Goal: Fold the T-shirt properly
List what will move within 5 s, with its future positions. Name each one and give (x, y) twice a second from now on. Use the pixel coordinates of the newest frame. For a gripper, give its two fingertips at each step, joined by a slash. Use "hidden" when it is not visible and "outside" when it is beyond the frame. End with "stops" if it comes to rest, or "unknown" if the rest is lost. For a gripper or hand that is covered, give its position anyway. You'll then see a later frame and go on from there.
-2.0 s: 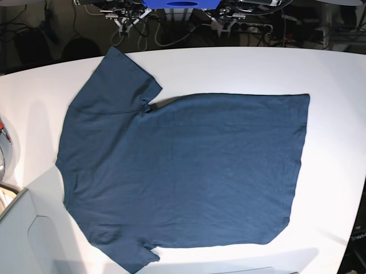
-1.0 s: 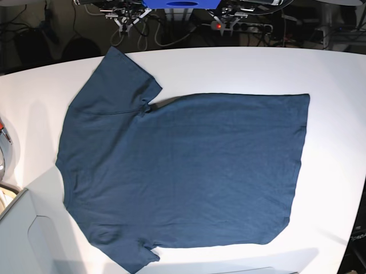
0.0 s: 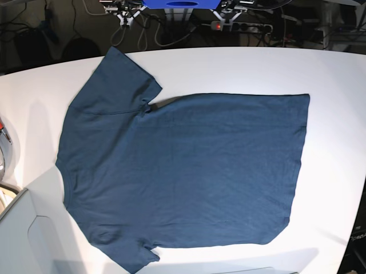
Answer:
robot's left gripper: (223, 6)/(223, 6) (224, 7)/(224, 7) (224, 5)/(224, 5) (224, 1)/(224, 1) (238, 2)/(238, 2) (259, 23)/(259, 23) (289, 57)/(275, 56) (322, 82)/(306, 86) (328, 91)/(314, 98) (317, 94)/(307, 99) (312, 99)/(311, 99)
robot's right gripper: (130, 7)/(130, 7) (127, 7)/(127, 7) (124, 7)/(123, 7) (122, 5)/(121, 5) (110, 4)/(110, 4) (95, 21)/(95, 21) (95, 45)/(85, 47) (99, 66)/(80, 69) (100, 65)/(80, 68) (100, 63)/(80, 67) (103, 74)/(83, 77)

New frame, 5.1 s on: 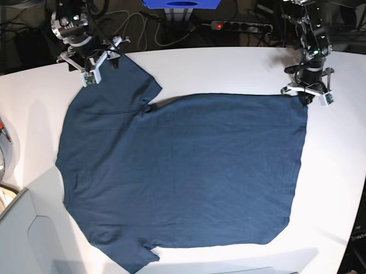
dark blue T-shirt: (173, 164) (173, 165) (174, 175) (176, 186) (177, 196) stops
robot's left gripper: (312, 100)/(311, 100) (314, 104)/(313, 105) (319, 117)/(318, 118) (325, 141)/(324, 142) (324, 165)/(323, 166) (319, 183)/(319, 184) (318, 189)/(318, 189) (328, 191)/(317, 199) (319, 151)/(307, 159) (316, 153)/(305, 160) (308, 154)/(306, 156)
robot's right gripper: (107, 75)/(88, 78) (107, 75)/(89, 78) (97, 88)/(96, 88) (90, 151)/(90, 151) (88, 191)/(88, 192) (86, 203)/(85, 203) (86, 206)/(85, 207) (93, 202)/(77, 204) (78, 186)/(59, 189) (79, 177)/(60, 180) (59, 172)/(41, 171)

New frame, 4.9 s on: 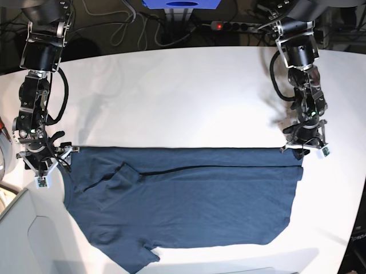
dark blue T-shirt: (178, 198) (178, 198) (175, 197) (171, 216) (172, 217) (172, 198) (174, 169) (173, 146) (171, 131) stops
robot's left gripper: (309, 153)/(305, 156) (306, 156)/(306, 157) (307, 157)/(306, 157) (319, 191)/(318, 191) (318, 200)/(317, 200) (318, 177)/(317, 178) (314, 135)/(313, 135) (318, 99)/(318, 100) (315, 75)/(314, 75) (321, 73)/(309, 77) (350, 106)/(337, 113)
robot's right gripper: (60, 174)/(42, 175) (60, 161)/(43, 159) (53, 160)/(52, 159) (43, 209)/(41, 209) (47, 219)/(45, 219) (55, 172)/(53, 172) (53, 132)/(51, 132) (46, 109)/(45, 109) (45, 96)/(44, 96) (53, 93)/(36, 97) (45, 105)/(24, 109)

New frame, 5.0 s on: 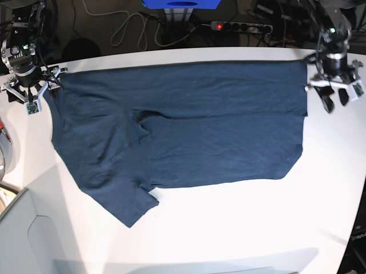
dark blue T-shirt: (171, 130) (171, 130) (171, 130) (171, 130) (172, 131) (173, 131) (173, 132) (173, 129) (171, 123) (170, 116) (169, 114)
robot's left gripper: (350, 106)/(337, 113) (336, 169)/(324, 176) (307, 165)/(292, 171) (299, 168)/(298, 169) (302, 179)/(301, 179) (301, 177)/(301, 177) (300, 178)/(300, 179) (301, 174)/(300, 174) (299, 156)/(298, 156) (297, 135)/(287, 137) (316, 144)/(305, 148)
robot's right gripper: (45, 105)/(24, 109) (55, 109)/(33, 112) (49, 132)/(27, 134) (73, 194)/(51, 197) (93, 204)/(75, 202) (90, 193)/(78, 193) (84, 193)/(83, 193) (70, 194)/(69, 194) (66, 155)/(65, 156) (66, 140)/(65, 140) (72, 151)/(55, 154)

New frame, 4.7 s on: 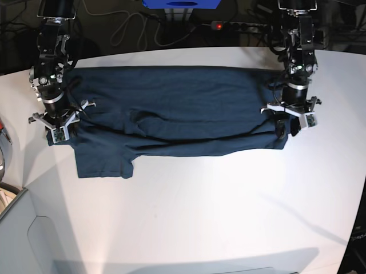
dark blue T-shirt: (169, 114) (169, 114) (169, 114) (170, 114) (170, 114) (170, 114) (172, 115) (173, 111) (173, 106) (171, 104) (169, 103)
robot's left gripper: (300, 137)/(288, 139) (306, 148)/(296, 152) (296, 142)/(286, 146) (291, 145)/(290, 146) (296, 157)/(295, 157) (296, 157)/(295, 157) (297, 158)/(296, 159) (305, 158)/(304, 159) (310, 141)/(309, 142) (313, 142)/(312, 143) (310, 125)/(309, 126)
robot's right gripper: (69, 142)/(61, 143) (72, 152)/(55, 155) (71, 158)/(54, 160) (65, 180)/(48, 182) (85, 169)/(71, 171) (80, 167)/(78, 168) (66, 182)/(65, 182) (76, 147)/(75, 147) (86, 124)/(85, 124) (65, 121)/(64, 122) (84, 104)/(83, 105)

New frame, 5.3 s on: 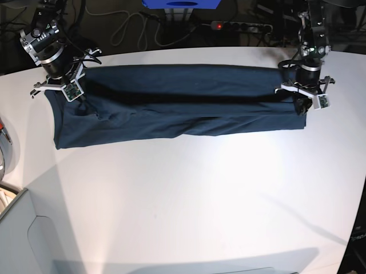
dark blue T-shirt: (169, 102) (169, 100) (169, 99) (169, 99) (169, 100) (169, 101) (163, 102) (147, 103) (135, 105) stops
robot's left gripper: (308, 116)/(307, 116) (308, 111)/(307, 112) (306, 104)/(303, 105) (314, 106)/(299, 108) (324, 101)/(307, 107) (309, 99)/(294, 103) (302, 101)/(300, 101) (201, 121)/(199, 121) (168, 123)/(164, 122) (157, 125)/(133, 111) (237, 122)/(212, 118)
robot's right gripper: (76, 104)/(75, 105) (69, 101)/(68, 101) (67, 94)/(63, 96) (69, 92)/(47, 102) (79, 103)/(60, 110) (78, 107)/(60, 114) (78, 108)/(60, 114) (78, 108)/(60, 115) (78, 110)/(59, 116) (58, 123)/(39, 127) (67, 121)/(47, 123)

